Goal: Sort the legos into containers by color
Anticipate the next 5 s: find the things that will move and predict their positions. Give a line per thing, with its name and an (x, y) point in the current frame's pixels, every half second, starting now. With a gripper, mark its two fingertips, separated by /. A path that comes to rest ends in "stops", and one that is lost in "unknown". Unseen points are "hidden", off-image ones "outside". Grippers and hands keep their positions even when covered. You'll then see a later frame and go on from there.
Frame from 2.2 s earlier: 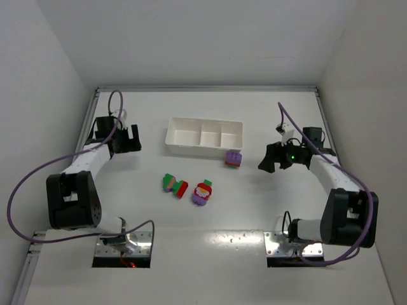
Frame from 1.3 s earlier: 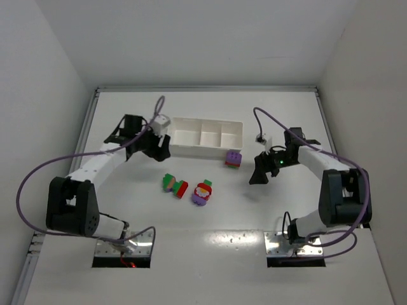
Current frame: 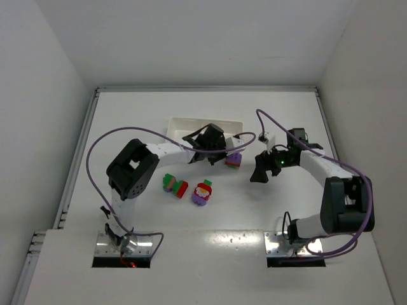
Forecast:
purple rounded lego: (233, 158) (233, 158) (233, 158) (233, 158) (233, 158) (233, 158) (231, 157) (226, 157) (220, 159) (215, 157) (215, 157)
red curved lego: (233, 164) (233, 164) (233, 164) (233, 164) (233, 164) (233, 164) (229, 163) (222, 165) (216, 167) (211, 165) (212, 165)
small green square lego: (233, 166) (233, 166) (233, 166) (233, 166) (233, 166) (233, 166) (229, 167) (220, 169) (213, 172) (208, 169) (209, 170)
robot's left gripper: (222, 156)/(222, 156) (221, 144)/(222, 145) (212, 145)/(215, 156) (175, 141)/(183, 154) (161, 140)/(170, 151) (160, 144)/(169, 154) (161, 147)/(170, 157) (176, 160)/(180, 170) (191, 160)/(191, 169) (201, 157)/(204, 165) (204, 159)/(206, 168)
robot's right gripper: (250, 180)/(260, 170) (250, 179)/(260, 169) (250, 179)/(260, 168) (240, 155)/(247, 140) (231, 166)/(236, 150) (231, 164)/(234, 154) (232, 164)/(233, 158) (225, 162)/(224, 158) (218, 164)/(217, 161) (214, 161)/(212, 159) (213, 161)/(212, 159)

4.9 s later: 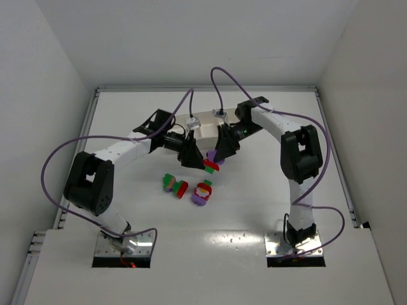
purple rounded lego: (216, 157) (214, 157) (213, 158) (215, 155) (224, 136) (228, 117) (227, 128) hidden hidden (229, 131) (229, 131)
red curved lego: (211, 165) (211, 165) (209, 166) (210, 165) (205, 174) (197, 167) (196, 160) (191, 143) (186, 127) stops
small green square lego: (209, 170) (208, 170) (207, 170) (207, 169) (201, 179) (194, 173) (193, 165) (190, 148) (187, 132) stops
robot's left gripper: (204, 159)/(206, 167) (209, 158)/(209, 167) (210, 158)/(210, 166) (210, 160)/(210, 164) (205, 175)/(205, 180) (194, 159)/(195, 165) (193, 155)/(195, 161) (186, 140)/(188, 142) (183, 125)/(183, 124) stops
robot's right gripper: (213, 161)/(212, 159) (210, 160)/(209, 159) (210, 161)/(208, 159) (212, 158)/(210, 157) (223, 135)/(222, 132) (225, 118)/(229, 116) (226, 117)/(234, 114) (218, 131)/(221, 126) (207, 133)/(206, 132) (194, 136)/(192, 136) (190, 137)/(189, 137)

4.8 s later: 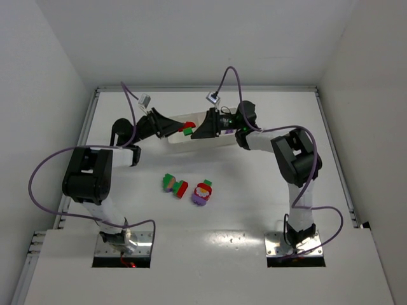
red curved lego: (187, 126) (188, 126) (188, 126) (187, 125) (182, 113) (183, 111) (193, 120) (207, 129) (213, 135) stops
small green square lego: (188, 132) (189, 132) (189, 132) (188, 134) (191, 143) (203, 139) (217, 129) (225, 122) (227, 120) (202, 125) (188, 132)
robot's left gripper: (184, 125)/(184, 123) (185, 125)/(185, 124) (185, 124)/(185, 123) (184, 124)/(184, 124) (177, 114)/(177, 112) (173, 105)/(178, 106) (195, 115)/(201, 117) (204, 125)/(209, 127) (196, 114)/(212, 119) (131, 86)/(150, 85) (136, 112)/(152, 113)
robot's right gripper: (191, 137)/(190, 137) (188, 137)/(187, 137) (187, 135)/(186, 135) (186, 137)/(186, 137) (186, 156)/(185, 154) (203, 149)/(206, 146) (217, 130)/(221, 126) (224, 126)/(228, 123) (225, 125)/(229, 123) (197, 121)/(201, 117) (189, 136)/(194, 131)

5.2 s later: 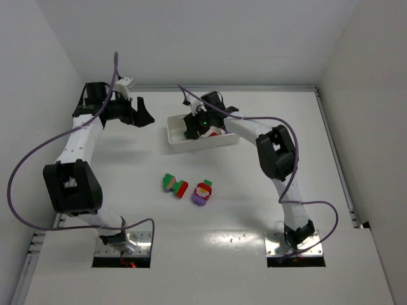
red rectangular lego: (182, 189) (182, 189) (182, 189) (182, 189) (182, 189) (182, 189) (188, 174) (197, 157) (204, 150) (206, 150) (208, 149)
flat green lego plate: (178, 187) (178, 187) (178, 187) (178, 187) (178, 187) (179, 187) (184, 173) (193, 156) (200, 150) (202, 150) (204, 149)
green, brown and purple lego stack: (170, 183) (170, 183) (170, 183) (170, 183) (170, 183) (170, 184) (176, 172) (185, 158) (192, 152) stops
robot's left gripper: (139, 115)/(154, 120) (148, 156)/(151, 174) (169, 171)/(163, 191) (171, 169)/(163, 189) (176, 174)/(166, 193) (176, 180)/(167, 196) (178, 169)/(175, 183) (185, 150)/(186, 165) (192, 146)/(193, 162) stops
robot's right gripper: (188, 136)/(195, 130) (192, 119)/(200, 110) (234, 149)/(245, 140) (246, 150)/(258, 143) (247, 153)/(258, 146) (247, 151)/(258, 145) (235, 152)/(245, 148) (218, 149)/(223, 148) (205, 149)/(211, 147) (200, 152)/(205, 150) (202, 150)/(204, 150)

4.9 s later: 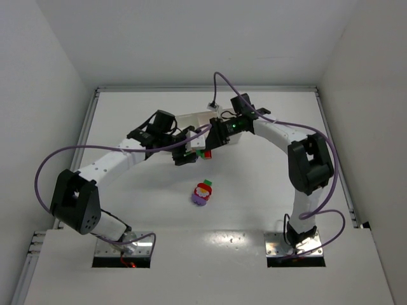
red rectangular lego: (207, 149) (211, 150) (214, 150) (215, 151) (212, 150) (205, 149) (201, 149) (201, 149) (200, 151) (206, 151) (212, 149)
flat green lego plate: (203, 149) (206, 150) (210, 150) (211, 151) (207, 150) (201, 149) (197, 149) (196, 149) (195, 151) (189, 153) (185, 135)
green, brown and purple lego stack: (194, 151) (190, 161) (186, 170) (182, 180) stops
robot's left gripper: (195, 145)/(195, 161) (195, 143)/(196, 160) (185, 152)/(186, 168) (187, 163)/(188, 180) (195, 150)/(194, 160) (197, 150)/(195, 158) (198, 149)/(196, 155) (197, 151)/(197, 155) (196, 152)/(195, 156) (189, 153)/(188, 157) (186, 141)/(184, 145)
robot's right gripper: (201, 151)/(204, 150) (205, 149)/(207, 148) (210, 146)/(212, 145) (211, 150)/(211, 149) (206, 148)/(206, 146) (200, 148)/(200, 146) (195, 148)/(195, 146) (194, 148)/(195, 146) (196, 150)/(196, 147) (203, 150)/(203, 147) (209, 148)/(210, 146)

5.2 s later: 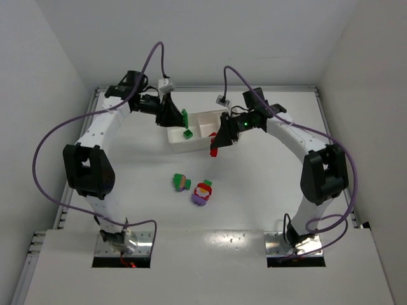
red rectangular lego: (214, 147) (218, 143) (220, 132) (217, 123) (207, 125) (206, 130) stops
robot's left gripper: (184, 120)/(184, 125) (174, 116)/(178, 118) (174, 122)/(181, 125) (174, 121)/(189, 128) (155, 106)/(169, 106) (164, 117)/(178, 125) (175, 157)/(179, 176) (182, 171)/(182, 191) (190, 177)/(188, 192) (190, 178)/(188, 191) (189, 182)/(188, 191)
robot's right gripper: (210, 147)/(212, 144) (213, 144)/(216, 141) (220, 130)/(224, 127) (213, 118)/(217, 116) (203, 121)/(208, 119) (203, 127)/(212, 122) (221, 140)/(228, 129) (229, 156)/(237, 147) (235, 153)/(243, 144) (238, 154)/(246, 146) (239, 154)/(247, 146)

